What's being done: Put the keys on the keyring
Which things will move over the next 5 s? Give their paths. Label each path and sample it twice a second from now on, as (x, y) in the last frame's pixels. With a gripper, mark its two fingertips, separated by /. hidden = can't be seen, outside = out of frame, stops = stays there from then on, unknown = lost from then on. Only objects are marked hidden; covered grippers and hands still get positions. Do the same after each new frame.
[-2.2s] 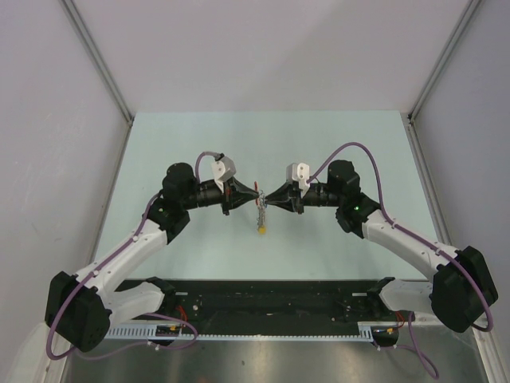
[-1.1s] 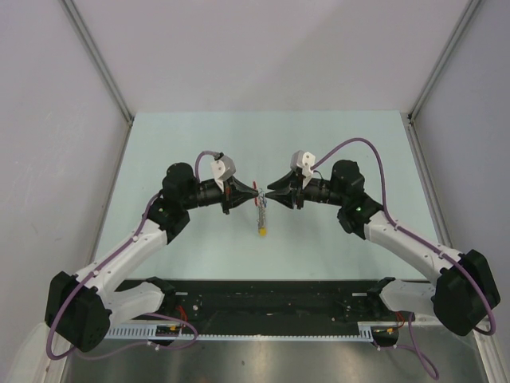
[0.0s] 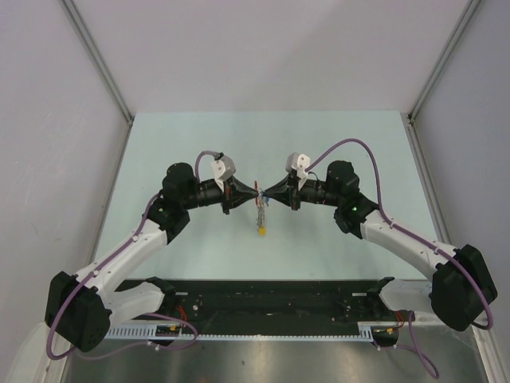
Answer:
red-handled metal keyring holder: (260, 205) (260, 216) (259, 220) (258, 220) (260, 216) (258, 213) (257, 217) (258, 225) (258, 233) stops
key with blue tag: (266, 200) (267, 207) (265, 212) (265, 213) (264, 210) (260, 206) (262, 209) (266, 217) (266, 223) stops
robot's left gripper: (258, 193)/(258, 193) (253, 188)/(256, 196) (254, 201)/(255, 209) (257, 207)/(257, 208) (259, 199)/(259, 199) (254, 192)/(254, 192) (249, 183)/(253, 191) (245, 191)/(247, 207) (253, 206)/(253, 215) (257, 211)/(257, 216) (257, 210)/(257, 219)
robot's right gripper: (263, 192)/(263, 192) (264, 199)/(264, 199) (262, 205)/(262, 205) (261, 207)/(261, 207) (266, 201)/(266, 201) (258, 200)/(258, 200) (259, 200)/(259, 200) (261, 211)/(261, 211) (259, 217)/(259, 217) stops

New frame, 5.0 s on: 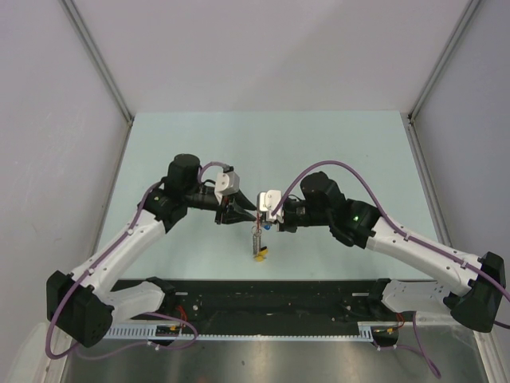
red-handled metal keyring holder: (257, 235) (257, 236) (258, 236) (259, 235) (261, 231) (259, 227) (257, 226) (269, 220) (286, 192) hidden hidden
key with blue tag: (267, 226) (268, 227) (268, 226) (268, 225) (266, 222) (261, 216) (261, 213) (274, 210) (289, 174) (319, 157) (341, 175)
robot's left gripper: (257, 210)/(257, 219) (259, 213)/(258, 220) (260, 216)/(260, 221) (260, 221)/(260, 221) (260, 215)/(260, 215) (258, 209)/(258, 209) (257, 200)/(258, 204) (233, 165)/(248, 186) (208, 160)/(232, 171) (178, 173)/(206, 179) (168, 187)/(197, 190)
robot's right gripper: (260, 219)/(260, 219) (261, 220)/(261, 220) (262, 220)/(262, 220) (261, 219)/(261, 219) (264, 215)/(264, 215) (263, 214)/(263, 214) (258, 212)/(258, 212) (268, 200)/(268, 200) (291, 162)/(291, 162) (337, 127)/(337, 127) (349, 189)/(349, 189)

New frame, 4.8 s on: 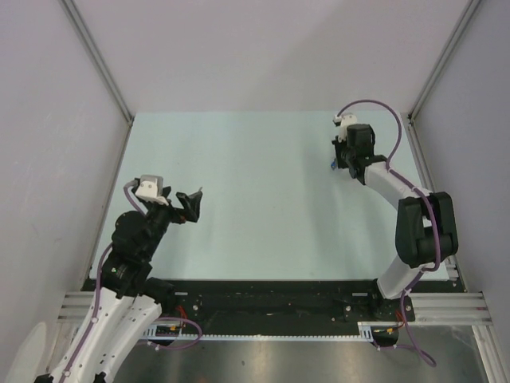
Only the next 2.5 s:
key with blue tag: (334, 164) (353, 193) (358, 201) stops
robot's left gripper: (171, 187)/(200, 191) (159, 187)/(189, 188) (136, 188)/(164, 186) stops
robot's right gripper: (342, 156)/(342, 156) (361, 194)/(368, 196) (381, 164)/(405, 176) (428, 179)/(457, 191) (412, 187)/(445, 199) (406, 190)/(439, 201)

